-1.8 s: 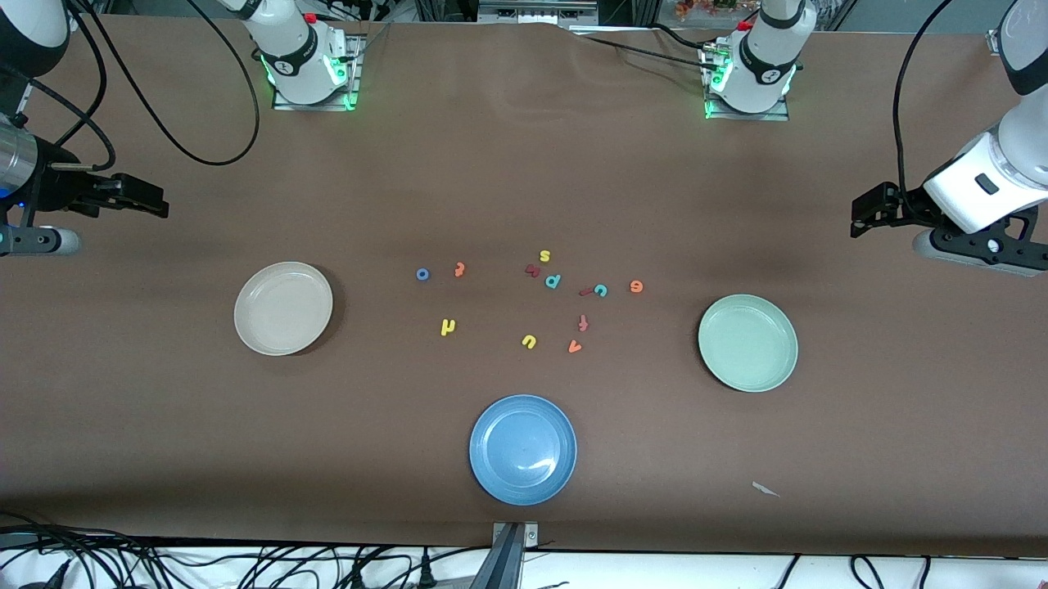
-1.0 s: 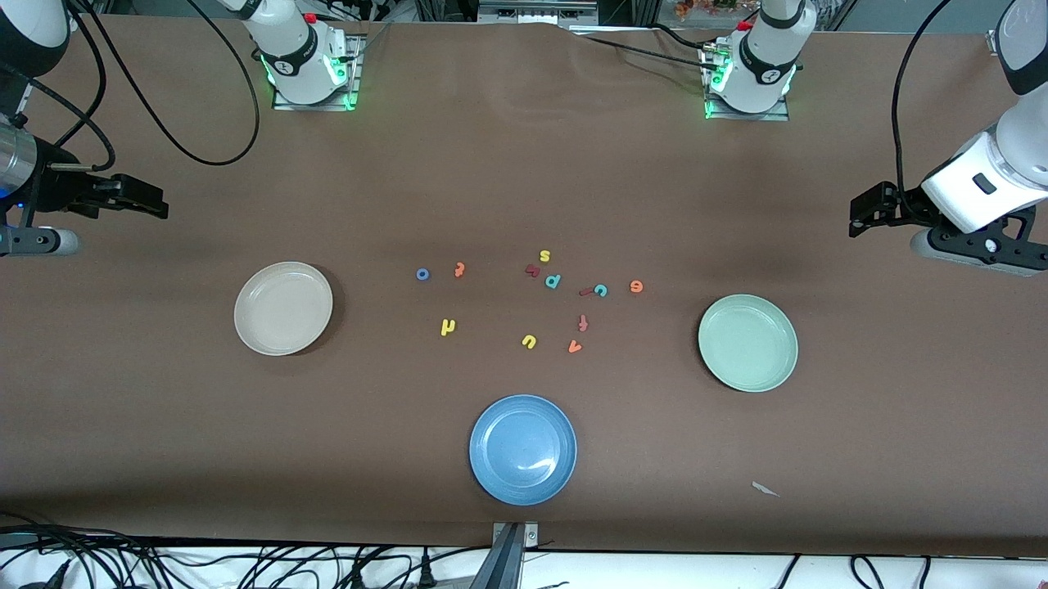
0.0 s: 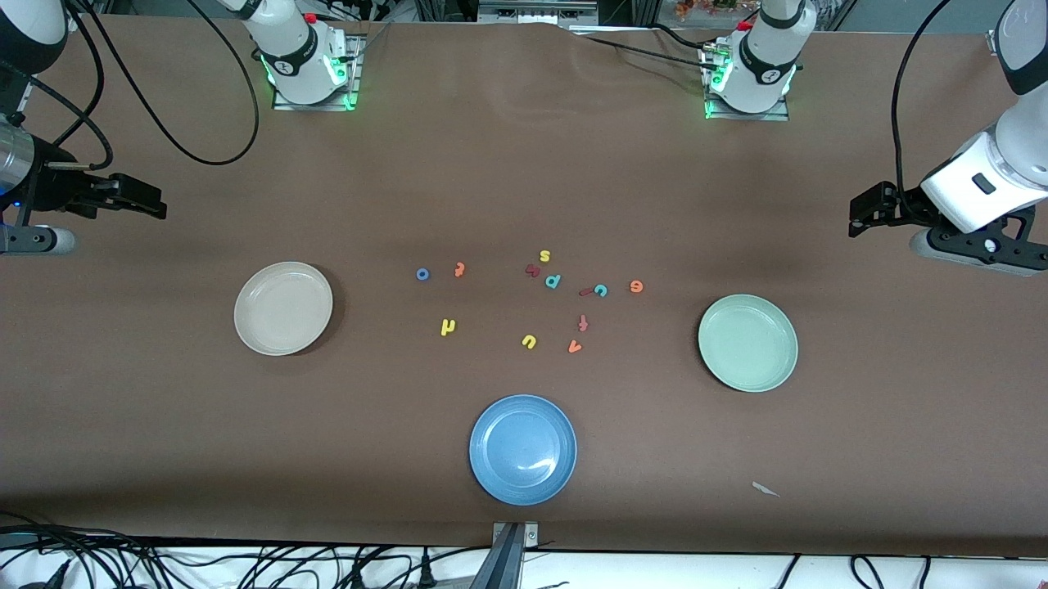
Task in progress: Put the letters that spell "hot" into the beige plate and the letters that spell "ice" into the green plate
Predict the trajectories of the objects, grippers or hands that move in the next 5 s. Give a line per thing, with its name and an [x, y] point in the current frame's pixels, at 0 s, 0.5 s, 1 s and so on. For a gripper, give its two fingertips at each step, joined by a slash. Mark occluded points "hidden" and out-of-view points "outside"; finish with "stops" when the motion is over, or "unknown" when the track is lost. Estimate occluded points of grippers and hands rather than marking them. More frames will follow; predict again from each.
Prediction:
robot's left gripper: [852, 230]/[916, 243] [855, 231]/[918, 243] [855, 231]/[919, 243] [854, 228]/[917, 240] [853, 227]/[916, 239] [854, 227]/[917, 239] [854, 227]/[916, 239] [854, 227]/[917, 239] [855, 227]/[917, 239] [854, 227]/[917, 239] [792, 230]/[848, 254]

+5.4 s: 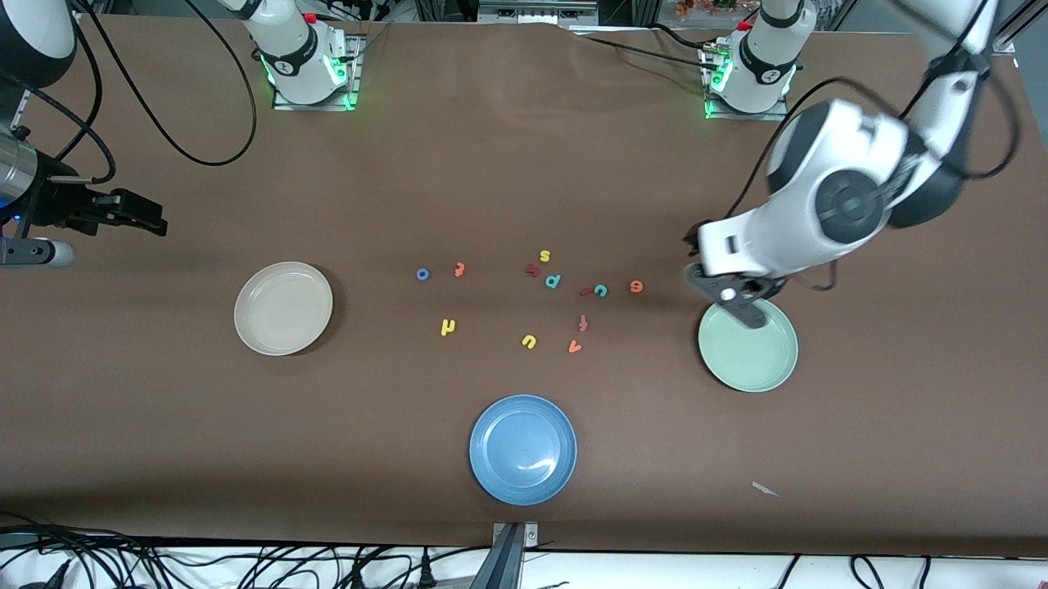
robot's left gripper: [695, 252]/[738, 284] [627, 288]/[657, 322] [585, 279]/[608, 310] [585, 284]/[598, 301] [587, 283]/[598, 296] [581, 282]/[592, 296] [582, 289]/[587, 295] [586, 293]/[588, 297] [630, 304]/[633, 308] [724, 336]/[727, 340] [732, 334]/[740, 345]
robot's right gripper: [100, 229]/[163, 230] [116, 253]/[177, 253] [174, 273]/[231, 272] [251, 279]/[301, 285] [332, 284]/[377, 292] [383, 295]/[426, 302] [413, 306]/[456, 311] [423, 318]/[464, 322] [428, 322]/[462, 326] [433, 325]/[456, 327] [436, 328]/[455, 330]

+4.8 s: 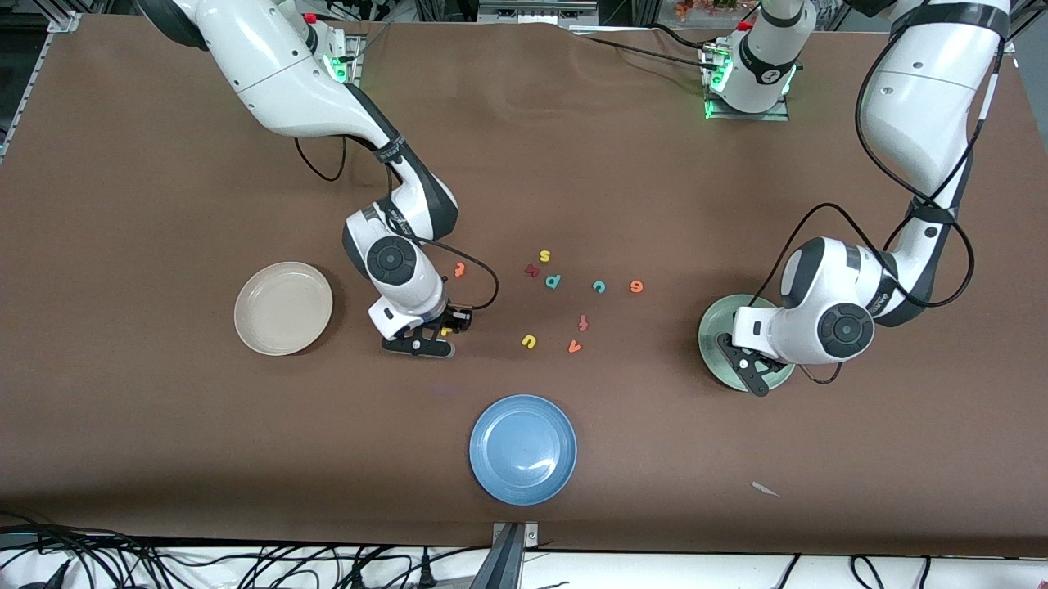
yellow letter h: [447, 327] [445, 330] hidden [364, 337] [313, 324] [291, 312] stops
robot's left gripper: [739, 338]/[742, 342] [724, 326]/[742, 352] [675, 306]/[700, 345] [599, 276]/[625, 307] [592, 280]/[615, 306] [582, 271]/[604, 296] [592, 280]/[607, 296] [595, 285]/[603, 295] [618, 298]/[627, 307] [680, 326]/[689, 336] [744, 342]/[752, 353]
robot's right gripper: [435, 327]/[456, 329] [439, 329]/[451, 331] [433, 333]/[445, 335] [379, 337]/[392, 337] [302, 324]/[315, 322] [282, 309]/[297, 306] [291, 306]/[333, 302] [338, 290]/[379, 294] [390, 271]/[430, 275] [401, 267]/[440, 272] [401, 268]/[436, 273]

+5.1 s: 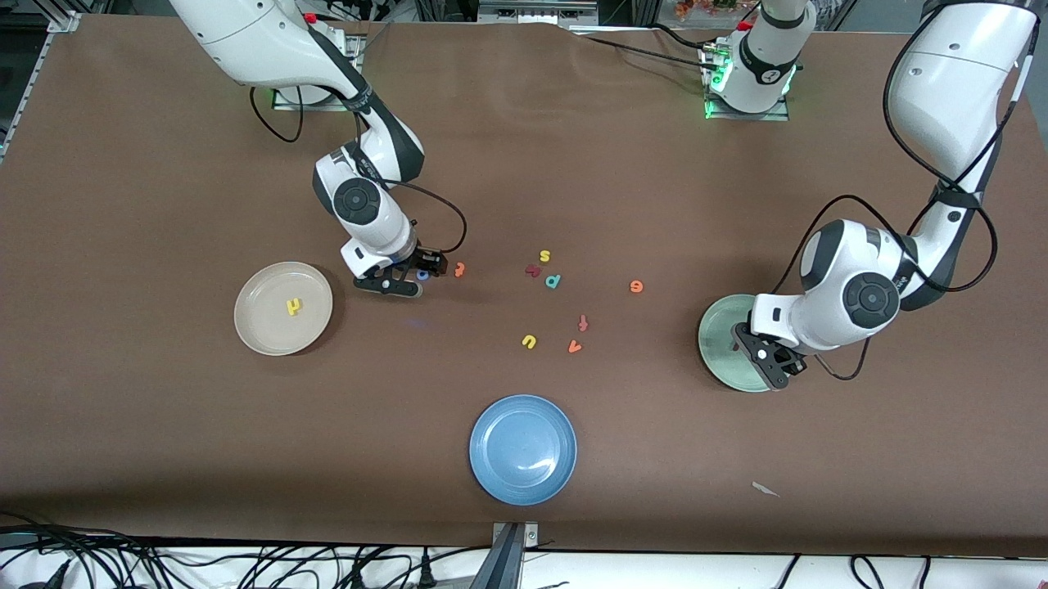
blue letter o: [422, 273] [422, 273] hidden hidden hidden hidden hidden [309, 309] hidden [309, 309] [309, 309]
robot's left gripper: [750, 342]/[758, 353] [747, 337]/[757, 353] [736, 327]/[761, 365] [675, 301]/[703, 329] [648, 287]/[673, 301] [624, 280]/[650, 291] [623, 281]/[648, 291] [630, 286]/[643, 291] [643, 291]/[655, 296] [712, 317]/[724, 323] [721, 328]/[732, 335]
robot's right gripper: [402, 269]/[436, 274] [409, 272]/[433, 275] [415, 274]/[430, 276] [417, 275]/[429, 277] [394, 286]/[406, 287] [327, 297]/[340, 297] [290, 301]/[304, 300] [283, 299]/[325, 298] [332, 288]/[374, 295] [380, 279]/[421, 290] [422, 275]/[461, 286]

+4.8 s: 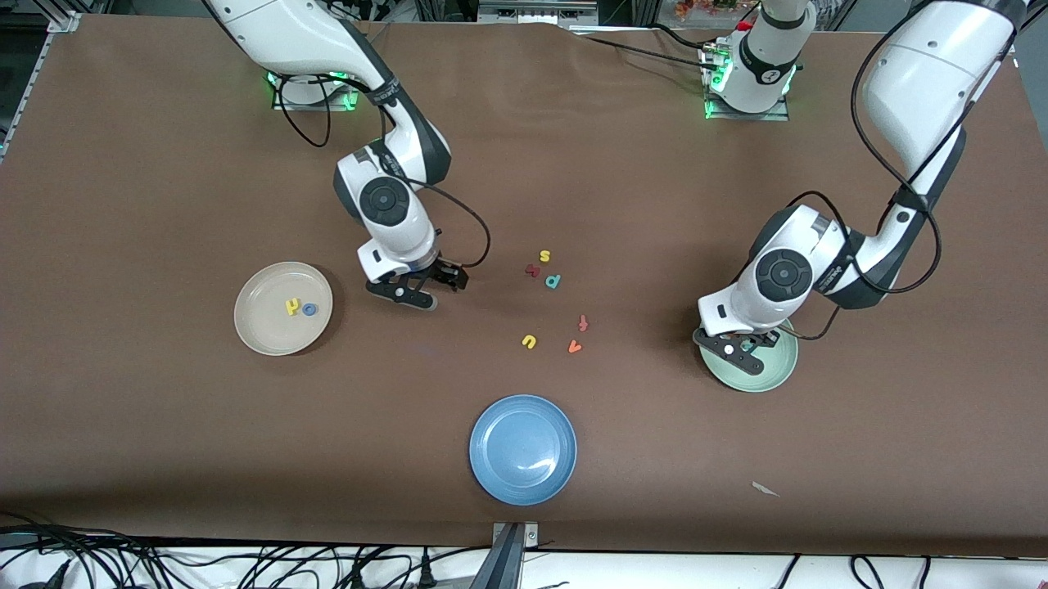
orange letter t: [460, 268] hidden hidden hidden [460, 272] [460, 272] [458, 273] [436, 283] hidden [277, 316] [275, 319]
robot's left gripper: [724, 328]/[736, 334] [716, 328]/[736, 340] [713, 326]/[755, 349] [730, 315]/[780, 337] [746, 310]/[805, 330] [831, 266]/[900, 274] [846, 221]/[914, 226] [844, 218]/[911, 223] [844, 217]/[911, 221] [837, 220]/[902, 225] [846, 221]/[912, 226]
robot's right gripper: [415, 276]/[455, 287] [436, 272]/[474, 283] [445, 275]/[473, 282] [447, 272]/[471, 279] [451, 272]/[469, 277] [456, 270]/[467, 273] [459, 270]/[466, 272] [423, 283]/[431, 284] [324, 294]/[333, 294] [262, 304]/[271, 303] [259, 315]/[296, 312]

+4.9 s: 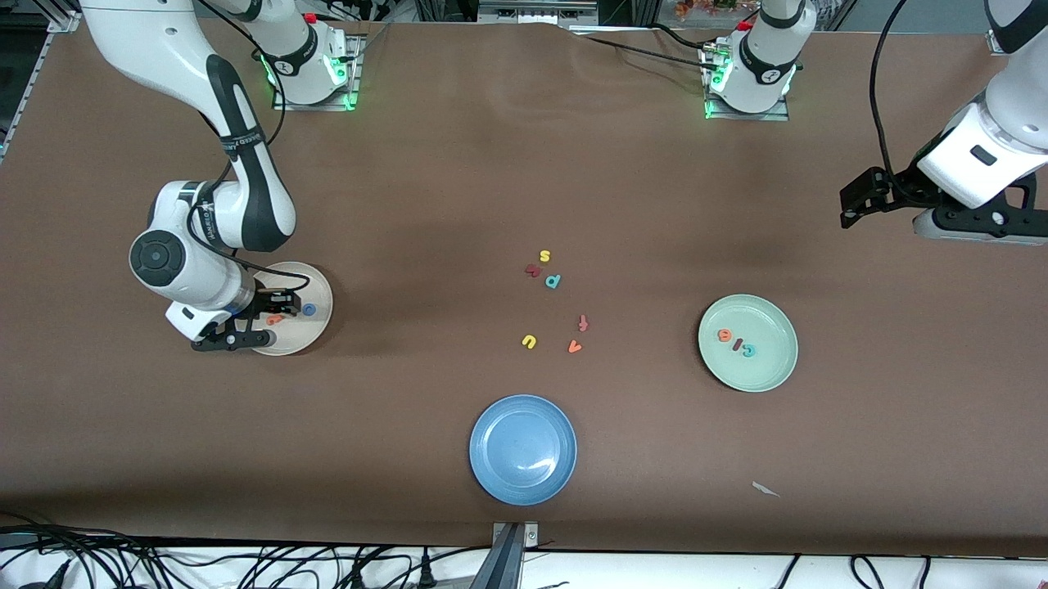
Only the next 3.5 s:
robot's right gripper: [259, 315]/[291, 312] [278, 304]/[325, 304] [293, 286]/[342, 289] [231, 271]/[282, 275] [151, 217]/[209, 222] [105, 193]/[168, 198] [91, 210]/[156, 213] [88, 218]/[153, 221]

